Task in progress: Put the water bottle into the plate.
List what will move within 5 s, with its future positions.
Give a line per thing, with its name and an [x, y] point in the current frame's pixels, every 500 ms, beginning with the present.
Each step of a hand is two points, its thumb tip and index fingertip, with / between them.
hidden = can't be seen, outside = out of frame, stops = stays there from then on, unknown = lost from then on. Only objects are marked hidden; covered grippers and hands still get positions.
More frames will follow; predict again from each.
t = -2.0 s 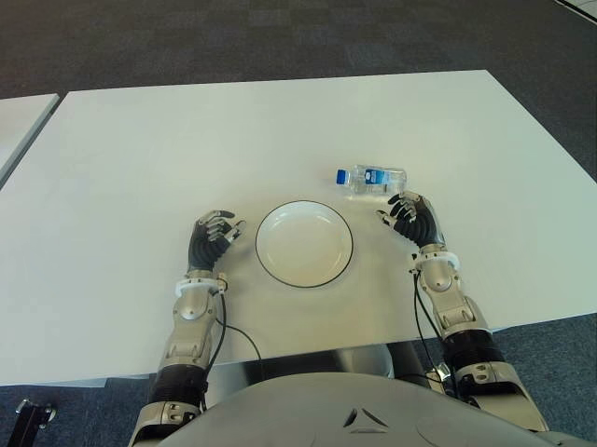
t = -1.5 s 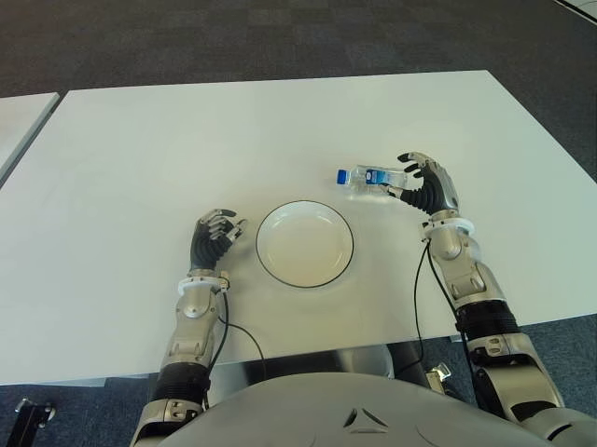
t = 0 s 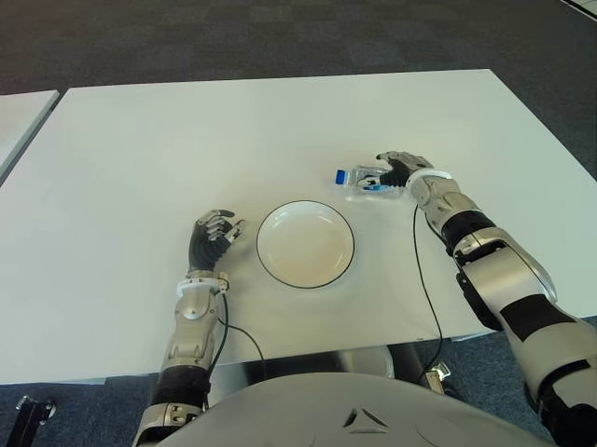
clear water bottle with blue cap: [371, 182] [370, 183] [370, 184] [370, 185] [368, 184] [368, 185] [368, 185] [367, 183] [360, 178] [348, 175] [338, 171]
right robot hand: [358, 182]/[377, 157] [357, 192]/[375, 167] [358, 201]/[374, 169] [361, 205]/[375, 169] [360, 206]/[374, 168] [360, 205]/[376, 170] [360, 205]/[378, 172] [357, 201]/[378, 173] [347, 194]/[372, 169] [335, 193]/[359, 165] [325, 192]/[345, 157]

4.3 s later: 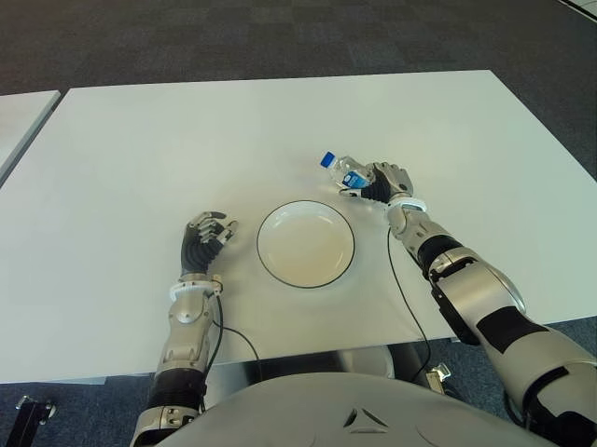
clear water bottle with blue cap: [353, 176] [342, 173] [332, 169] [317, 191] [301, 229] [292, 245] stops
right robot hand: [340, 193]/[364, 168] [329, 192]/[351, 160] [319, 192]/[337, 153] [309, 216]/[318, 172] [301, 254]/[298, 208] [297, 267]/[288, 223] [297, 266]/[283, 220] [298, 265]/[277, 215] [300, 265]/[273, 211] [295, 258]/[282, 208] [299, 244]/[288, 194]

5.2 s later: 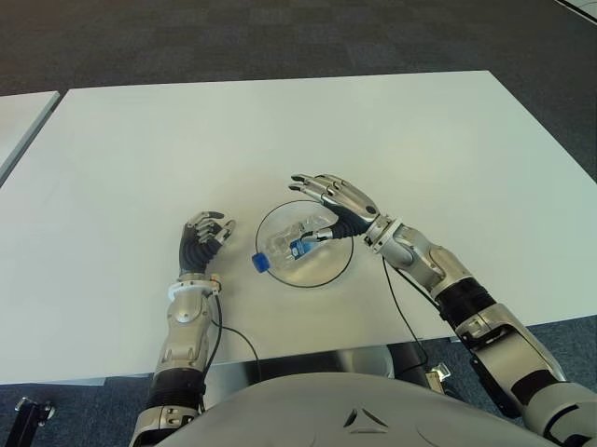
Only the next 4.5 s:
right robot hand: [301, 237]/[289, 187] [325, 211]/[323, 165] [350, 194]/[356, 148] [357, 204]/[383, 157] [364, 214]/[384, 181] [365, 220]/[373, 206] [362, 221]/[370, 215] [369, 216]/[376, 208] stops

